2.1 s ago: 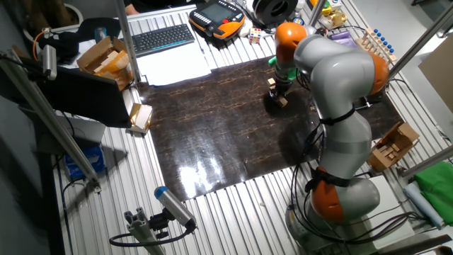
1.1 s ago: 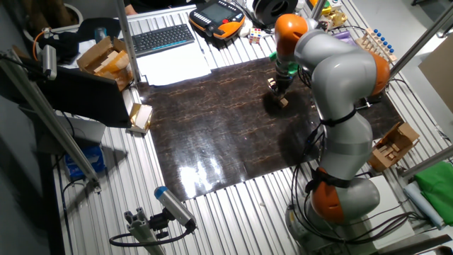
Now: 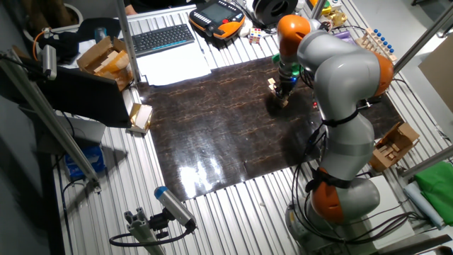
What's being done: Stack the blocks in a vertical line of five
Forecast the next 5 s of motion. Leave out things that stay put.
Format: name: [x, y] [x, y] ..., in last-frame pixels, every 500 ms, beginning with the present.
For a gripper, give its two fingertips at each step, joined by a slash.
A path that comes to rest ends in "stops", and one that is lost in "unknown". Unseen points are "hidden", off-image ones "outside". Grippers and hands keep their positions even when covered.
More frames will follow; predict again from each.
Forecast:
gripper: [281, 98]/[285, 95] [282, 100]/[286, 97] [282, 100]/[286, 97] [282, 100]/[286, 97] [281, 100]/[286, 97] [281, 100]/[287, 96] [278, 97]/[285, 92] [272, 93]/[280, 88] [270, 93]/[278, 88] stops

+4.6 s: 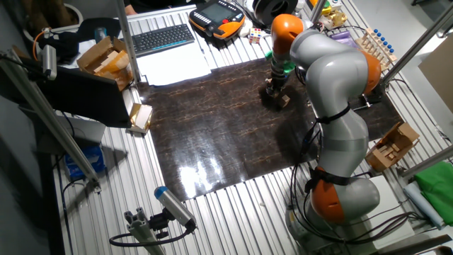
small wooden block: [276, 94] [276, 94] [276, 93] [277, 92] [280, 88] [284, 89] [286, 92] [287, 94] stops
gripper: [270, 94]/[277, 89] [270, 94]/[276, 90] [271, 94]/[275, 91] [272, 92]/[277, 89] [278, 89]/[283, 86] [283, 91]/[287, 88] [284, 95]/[288, 92] stops

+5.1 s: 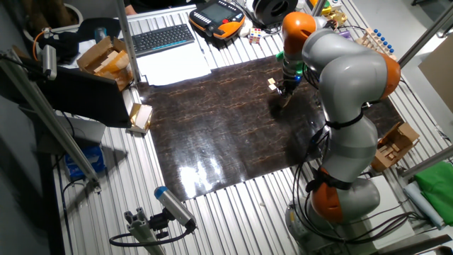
small wooden block: [273, 88] [273, 88] [273, 88] [273, 88] [273, 88] [273, 88] [273, 88] [273, 88] [274, 87] [278, 85] [283, 85]
gripper: [283, 97]/[288, 93] [282, 95]/[288, 91] [276, 90]/[283, 85] [270, 90]/[278, 85] [268, 90]/[277, 85] [267, 91]/[276, 86] [269, 91]/[274, 87] [269, 90]/[274, 88] [271, 89]/[276, 86] [277, 89]/[281, 86] [280, 87]/[285, 85]

